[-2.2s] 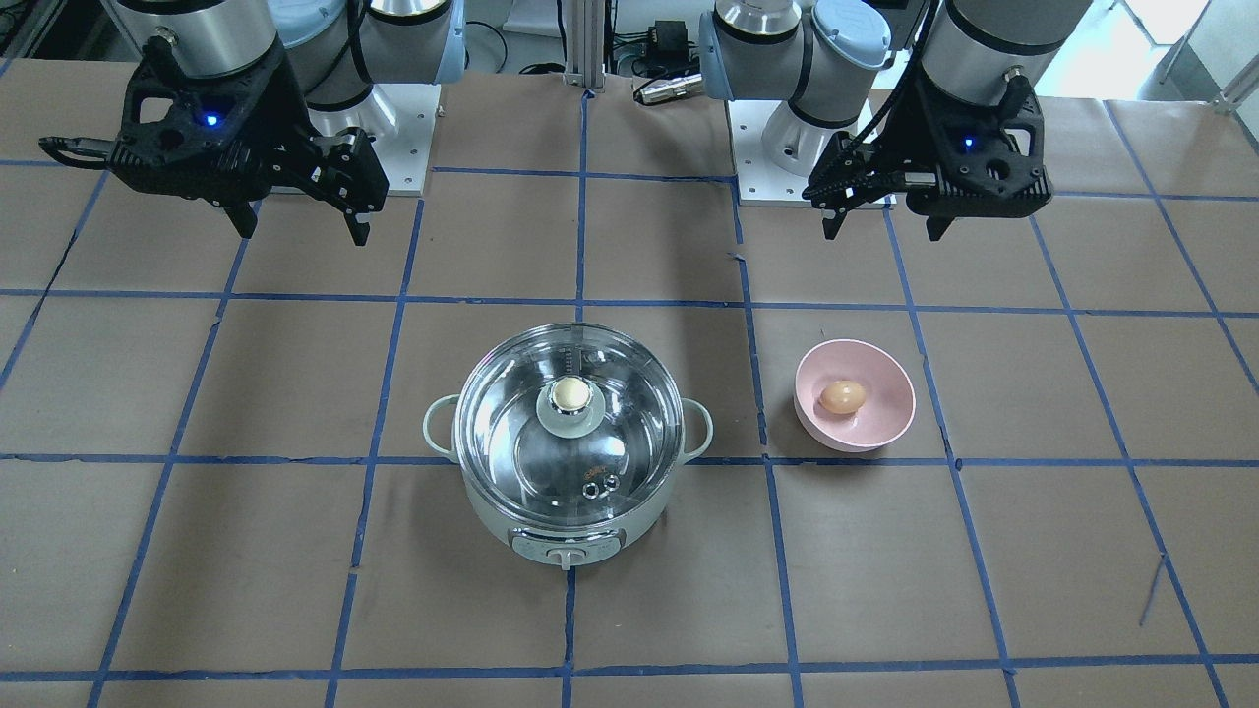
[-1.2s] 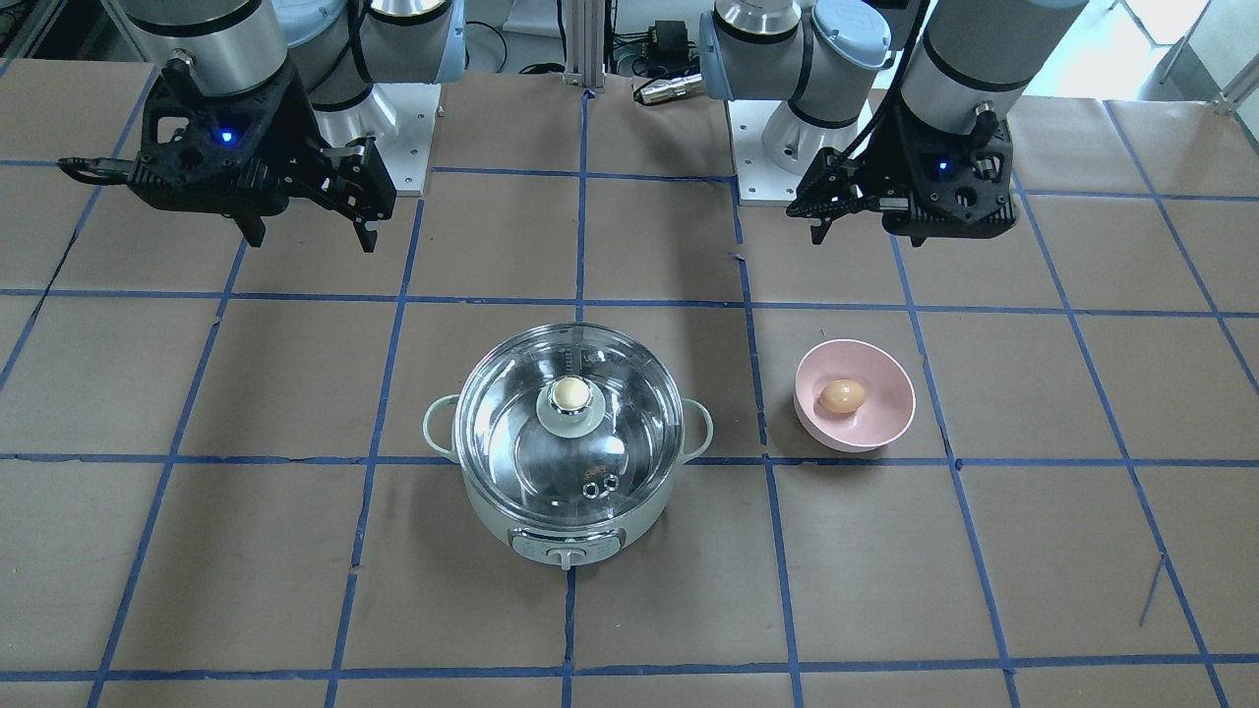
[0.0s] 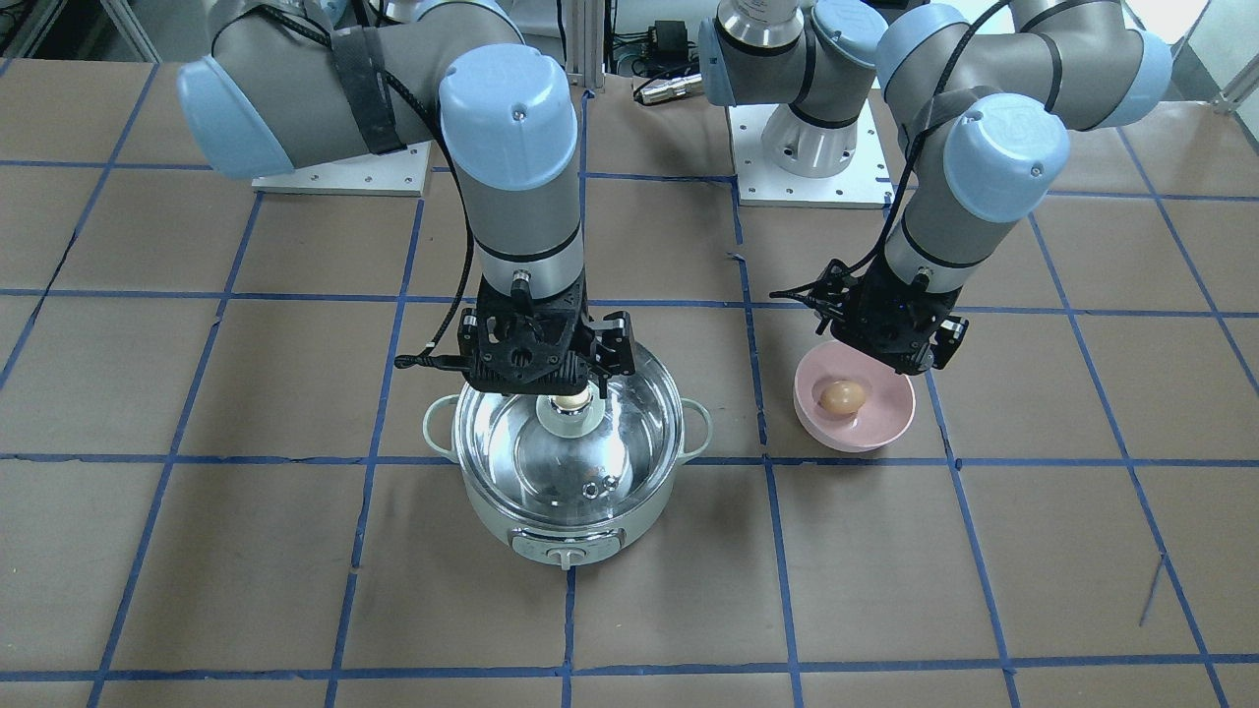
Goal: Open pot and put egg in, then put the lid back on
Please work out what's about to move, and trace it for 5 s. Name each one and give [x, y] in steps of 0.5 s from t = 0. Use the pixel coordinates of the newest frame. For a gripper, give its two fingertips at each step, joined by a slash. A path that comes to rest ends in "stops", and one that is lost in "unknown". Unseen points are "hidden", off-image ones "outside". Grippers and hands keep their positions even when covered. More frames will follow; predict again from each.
glass pot lid: [570, 415] [570, 415] [570, 415] [569, 414] [561, 407] [553, 401] [437, 348] [352, 308] [314, 288] [291, 275] [289, 275]
robot's left gripper: [893, 367]/[822, 330] [890, 382]/[827, 337] [909, 413]/[840, 370] [922, 430]/[846, 391] [877, 417]/[806, 377] [873, 409]/[811, 364] [873, 397]/[821, 349] [872, 404]/[824, 354] [867, 414]/[824, 361] [862, 422]/[826, 366] [859, 435]/[829, 376]
robot's right gripper: [598, 397]/[509, 393] [607, 403]/[522, 400] [605, 412]/[529, 409] [593, 415]/[542, 413] [590, 414]/[544, 413] [585, 395]/[536, 394] [484, 342]/[430, 341] [325, 265]/[266, 267] [309, 252]/[251, 254] stops

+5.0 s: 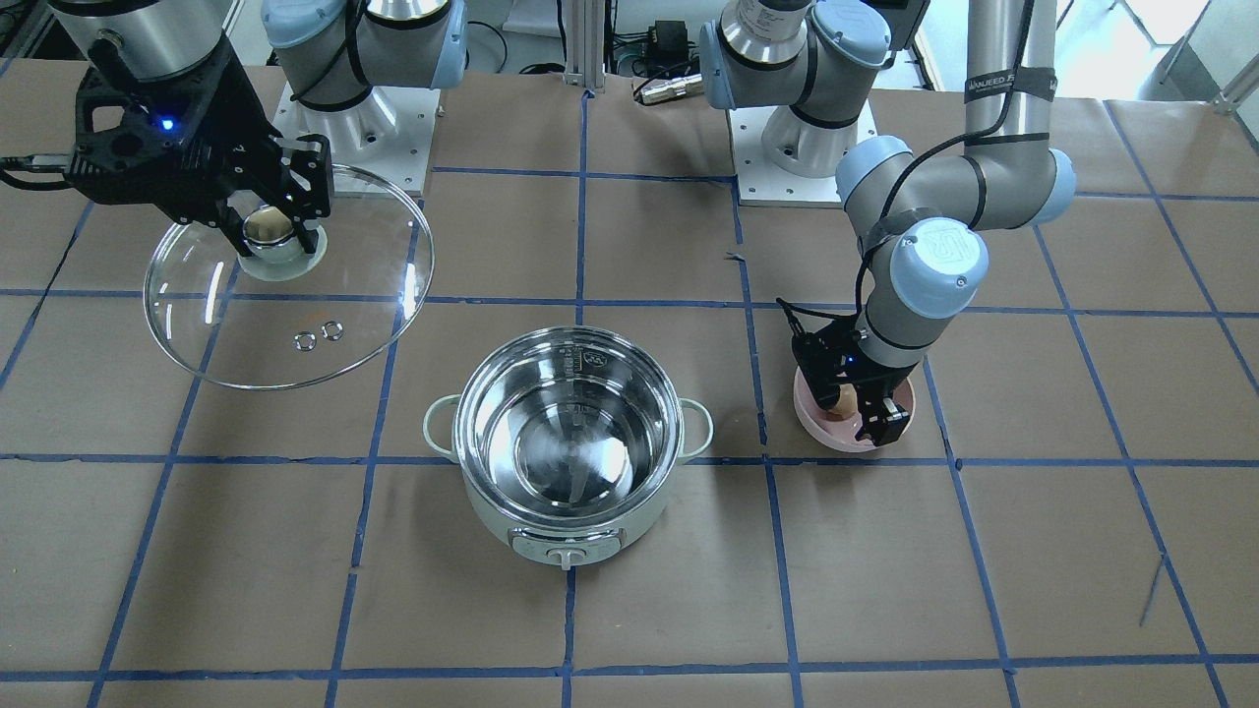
brown egg: [842, 397] [842, 397] [842, 397] [842, 397] [842, 397] [842, 397] [840, 397] [835, 395] [830, 393] [759, 406] [683, 419]
robot's left gripper: [859, 435]/[829, 376] [857, 436]/[829, 377] [859, 434]/[830, 377] [855, 430]/[831, 382] [852, 424]/[833, 389] [850, 421]/[834, 393] [852, 422]/[835, 394] [862, 409]/[839, 382] [845, 405]/[813, 383] [764, 414]/[725, 396] [683, 434]/[644, 421]

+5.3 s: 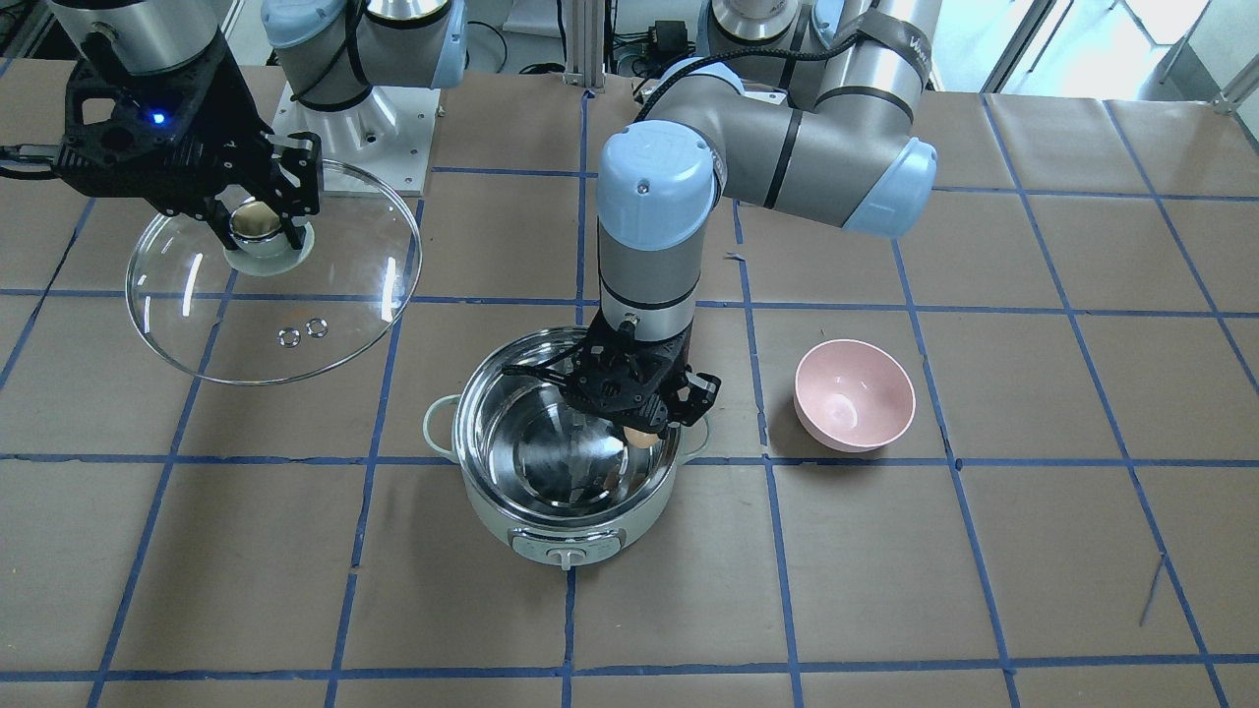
glass pot lid: [273, 269] [278, 269] [292, 277] [322, 299] [414, 343] [537, 397] [549, 404] [560, 411] [572, 419] stops
brown egg: [641, 427] [630, 448] [617, 469] [601, 490] stops
robot's left gripper: [661, 432]/[623, 419] [656, 426]/[619, 414] [685, 430]/[622, 409] [813, 362]/[725, 343] [899, 243]/[801, 234] [904, 225]/[808, 221] [944, 229]/[849, 229] [963, 231]/[870, 232] [962, 233]/[868, 233] [950, 236]/[856, 234] [939, 239]/[844, 236]
robot's right gripper: [296, 247]/[236, 247] [302, 247]/[243, 248] [302, 247]/[243, 248] [322, 264]/[262, 265] [471, 343]/[417, 342] [560, 374]/[509, 369] [585, 407]/[538, 396] [602, 422]/[556, 412] stops

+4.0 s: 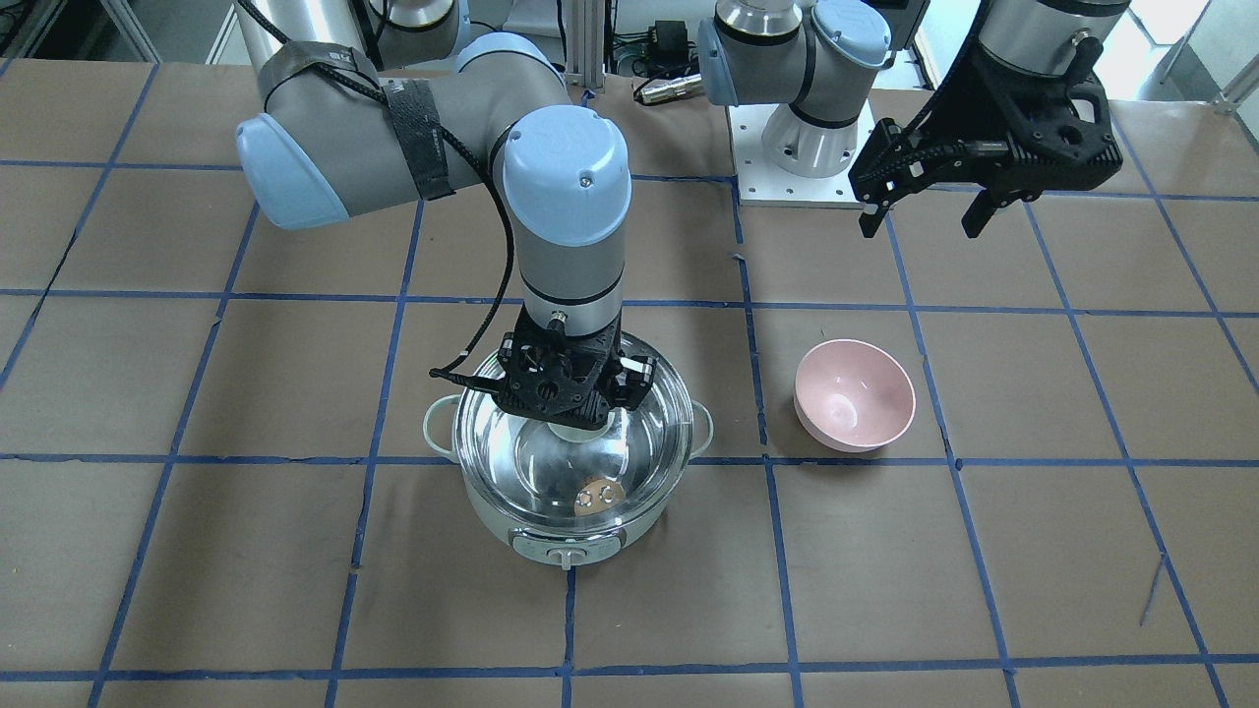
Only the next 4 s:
robot's left gripper: [961, 233]/[867, 233] [949, 236]/[854, 234] [939, 239]/[844, 236] [939, 241]/[844, 239] [938, 242]/[844, 239] [938, 242]/[843, 240] [941, 241]/[846, 239] [945, 240]/[850, 238] [949, 234]/[855, 233]
robot's right gripper: [600, 422]/[555, 413] [597, 420]/[551, 412] [595, 417]/[550, 410] [595, 415]/[550, 408] [595, 415]/[550, 408] [603, 411]/[535, 401] [548, 347]/[453, 336] [344, 242]/[236, 235] [326, 227]/[218, 223]

